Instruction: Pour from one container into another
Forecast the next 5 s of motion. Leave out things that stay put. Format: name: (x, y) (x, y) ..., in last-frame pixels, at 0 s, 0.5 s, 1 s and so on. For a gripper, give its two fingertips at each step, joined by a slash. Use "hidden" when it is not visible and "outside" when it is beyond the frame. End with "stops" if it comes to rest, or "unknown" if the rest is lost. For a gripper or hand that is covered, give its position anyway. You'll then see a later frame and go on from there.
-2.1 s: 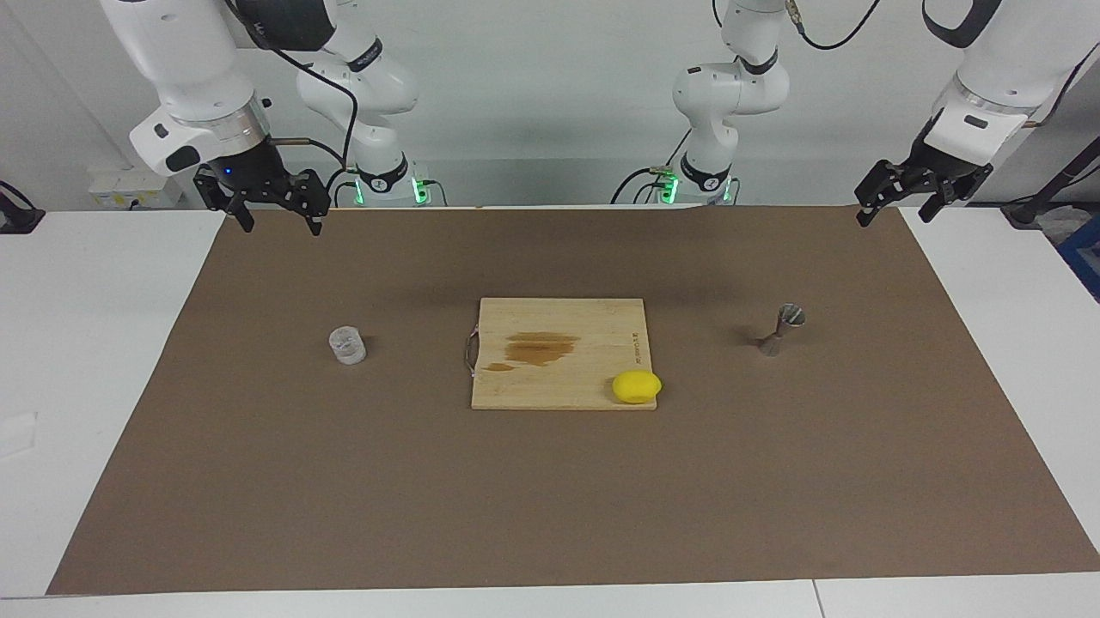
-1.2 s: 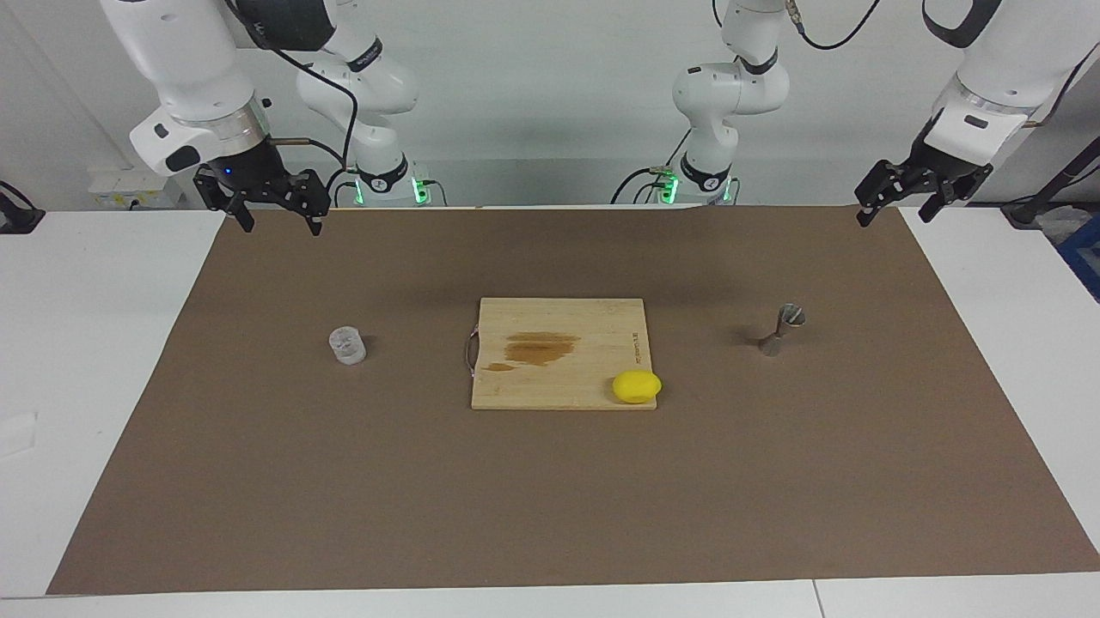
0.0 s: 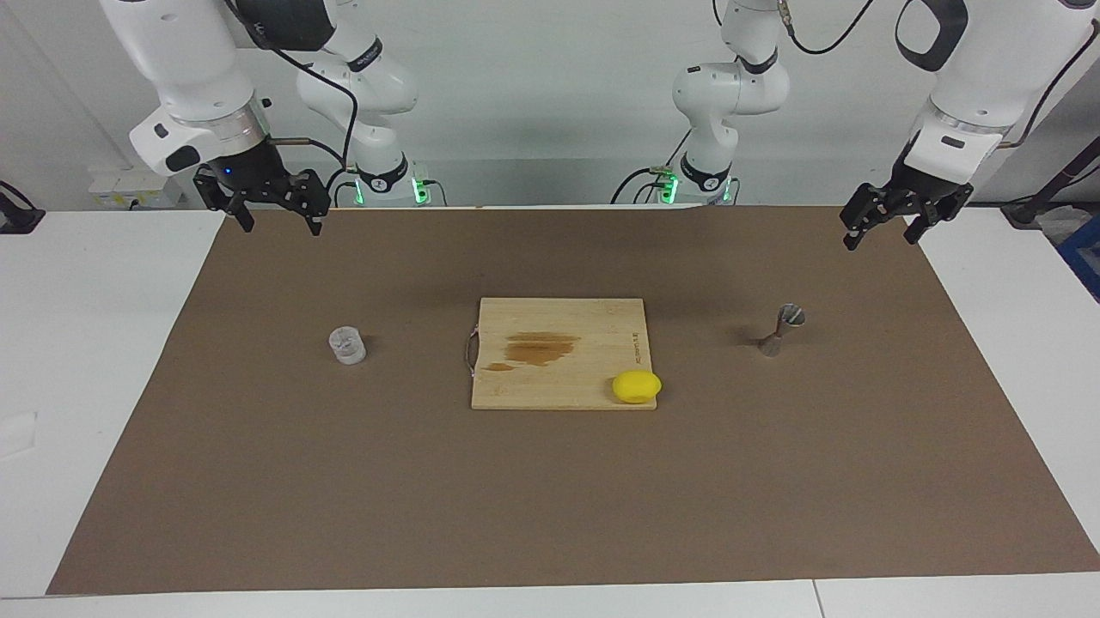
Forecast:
robot's left gripper: (850, 250)/(906, 244) (821, 302)/(874, 296) (773, 349)/(824, 347) (729, 336)/(782, 338) (726, 324)/(778, 326) (748, 310)/(794, 329) (766, 302)/(804, 339) (773, 301)/(799, 346) (777, 288)/(796, 333) stops

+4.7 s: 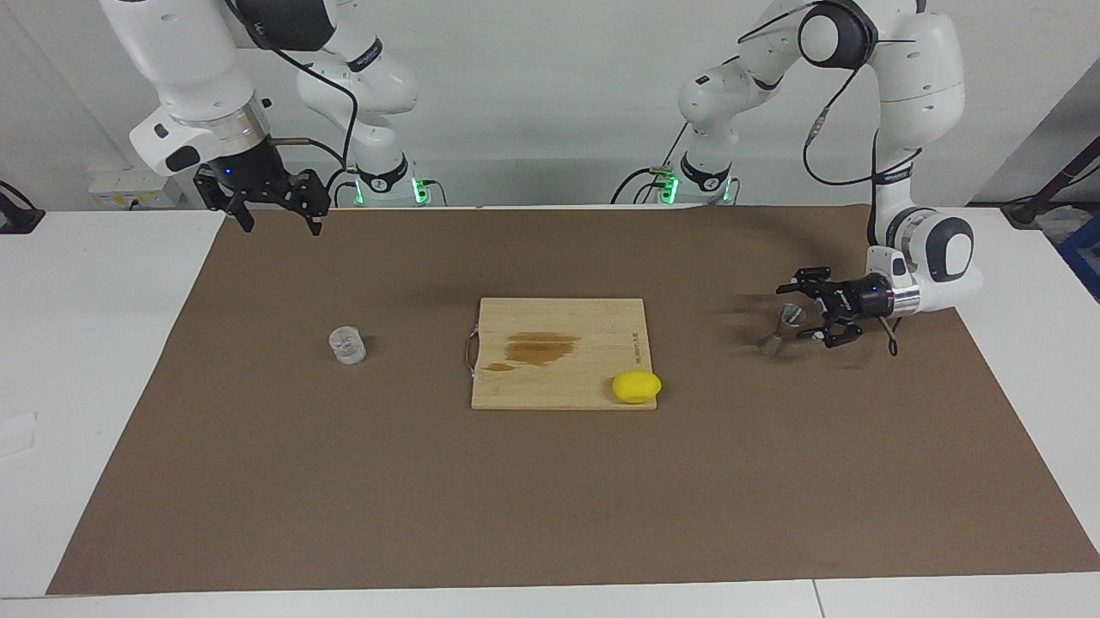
metal jigger: (782, 330) (782, 330) (781, 329) (780, 329) (778, 332) (725, 335) (665, 338) (621, 335) (547, 331) (535, 331) (529, 331)
robot's left gripper: (781, 292)/(801, 333) (778, 292)/(797, 332) (775, 293)/(794, 332) (777, 303)/(788, 324) (774, 307)/(784, 330) (718, 310)/(724, 334) (652, 311)/(655, 336) (601, 312)/(606, 338) (537, 309)/(542, 334) (517, 307)/(523, 332) (520, 309)/(527, 336)
robot's right gripper: (252, 227)/(315, 230) (252, 227)/(315, 230) (252, 227)/(315, 230) (252, 227)/(315, 230) (252, 227)/(315, 230) (252, 227)/(315, 230) (252, 227)/(315, 230) (251, 225)/(314, 229) (271, 240)/(320, 255) (312, 266)/(328, 301) (318, 302)/(322, 343)

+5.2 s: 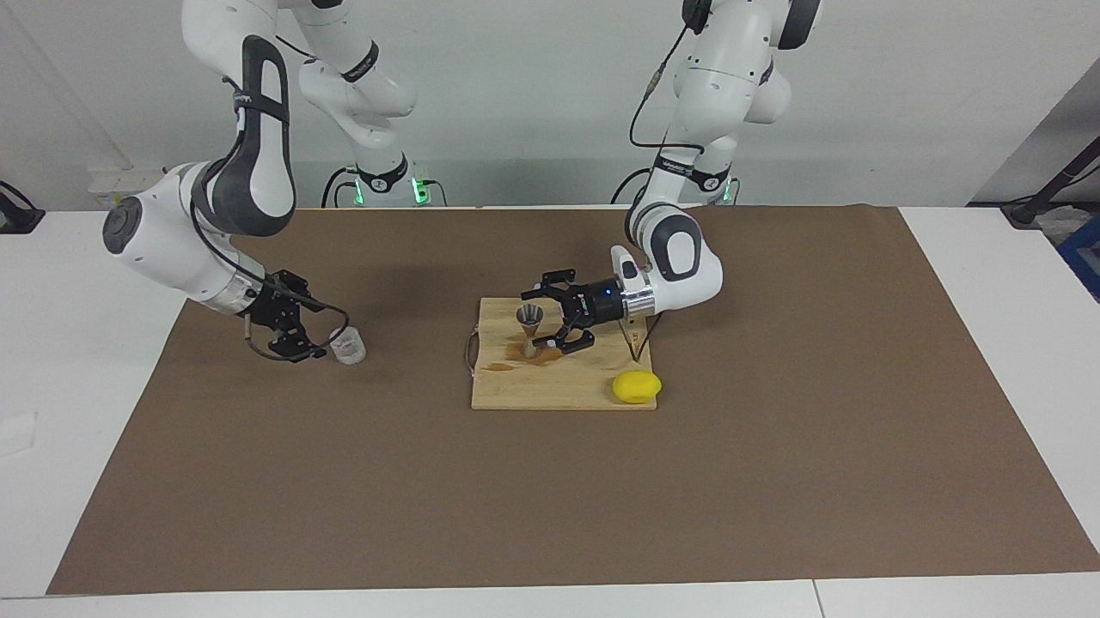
small clear glass: (347, 345) (347, 345) (347, 345) (347, 345) (348, 345) (369, 338) (451, 329) (483, 327) (484, 330) (492, 326) (496, 323)
robot's left gripper: (523, 303)/(533, 342) (558, 301)/(572, 345) (631, 294)/(641, 335) (731, 284)/(740, 323) (813, 266)/(822, 306) (876, 235)/(892, 277) (864, 229)/(890, 274) (813, 240)/(861, 278) (812, 252)/(869, 265) (838, 262)/(887, 252) (857, 260)/(908, 248)
robot's right gripper: (320, 311)/(322, 353) (316, 319)/(317, 360) (336, 330)/(338, 369) (347, 331)/(350, 367) (351, 338)/(352, 359) (397, 325)/(398, 347) (460, 325)/(461, 348) (489, 322)/(491, 344) (491, 322)/(498, 342) (495, 317)/(506, 336) (497, 316)/(511, 334)

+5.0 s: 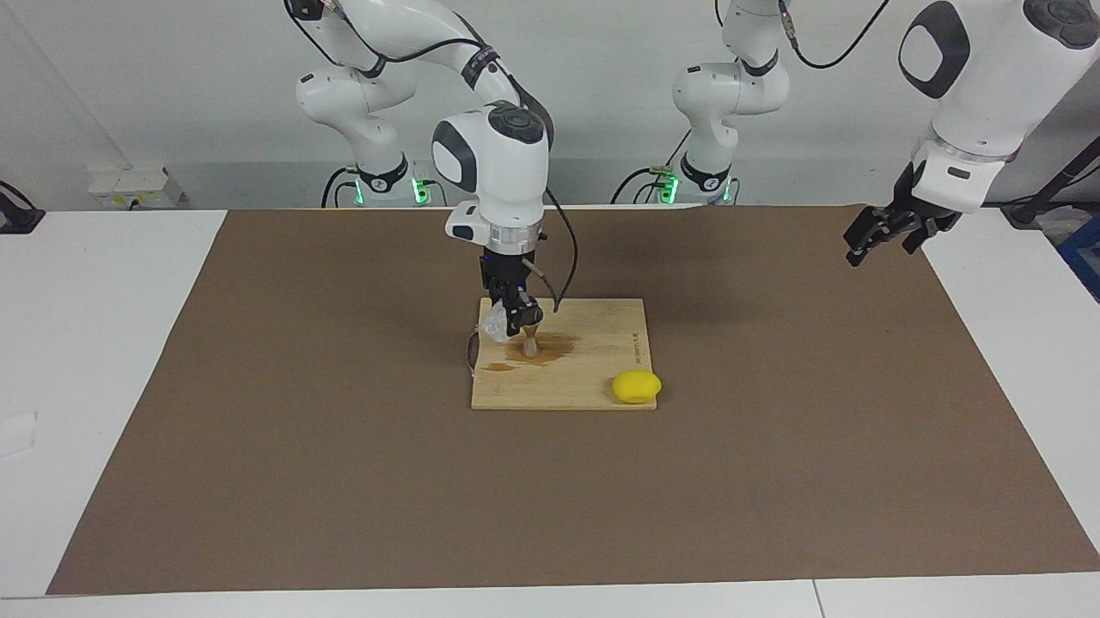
small clear glass: (497, 323) (500, 319) (499, 316) (501, 315) (504, 314) (509, 316) (508, 317) (473, 326) (390, 347) (346, 351) (336, 354)
robot's left gripper: (857, 259)/(908, 248) (857, 259)/(908, 247) (863, 237)/(915, 225) (858, 233)/(909, 220) (860, 234)/(911, 221) (861, 235)/(912, 222) (858, 238)/(908, 227) (843, 237)/(895, 231) stops
robot's right gripper: (497, 316)/(511, 334) (497, 317)/(513, 333) (494, 316)/(512, 332) (496, 314)/(513, 330) (501, 310)/(515, 327) (509, 307)/(520, 325) (510, 306)/(518, 326) (485, 320)/(485, 343) (395, 340)/(390, 364) (352, 342)/(347, 364) (341, 347)/(337, 369)

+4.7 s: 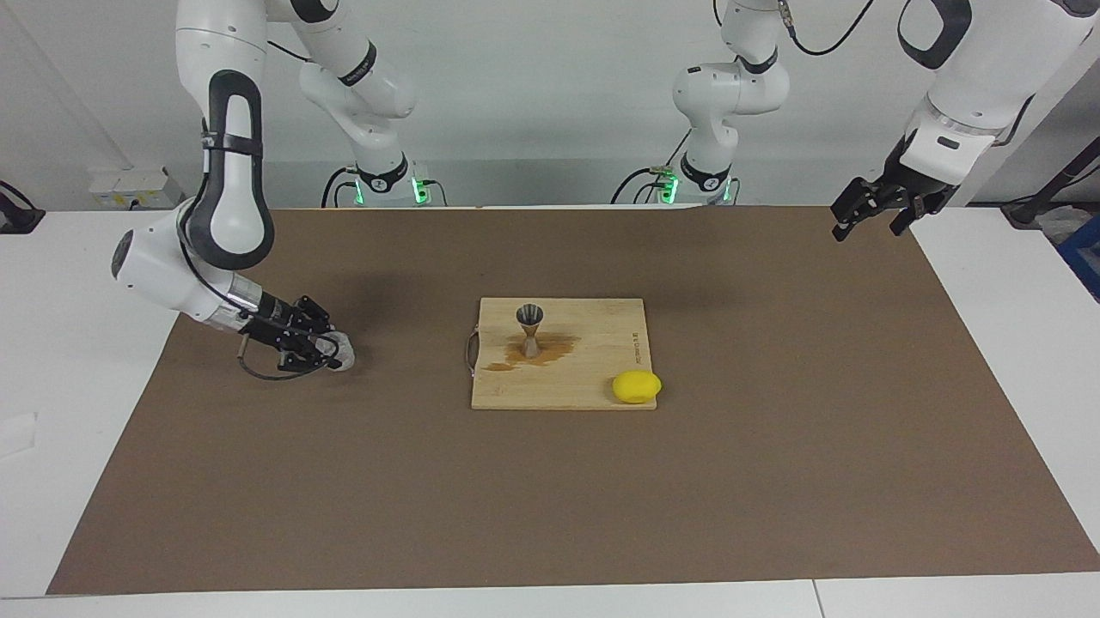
robot's right gripper: (343, 343)/(339, 365) (341, 348)/(336, 372) (325, 335)/(312, 374) (316, 293)/(316, 329) (320, 270)/(363, 285) (277, 246)/(339, 252) (260, 216)/(323, 223) (261, 209)/(325, 213) (269, 230)/(332, 233) stops

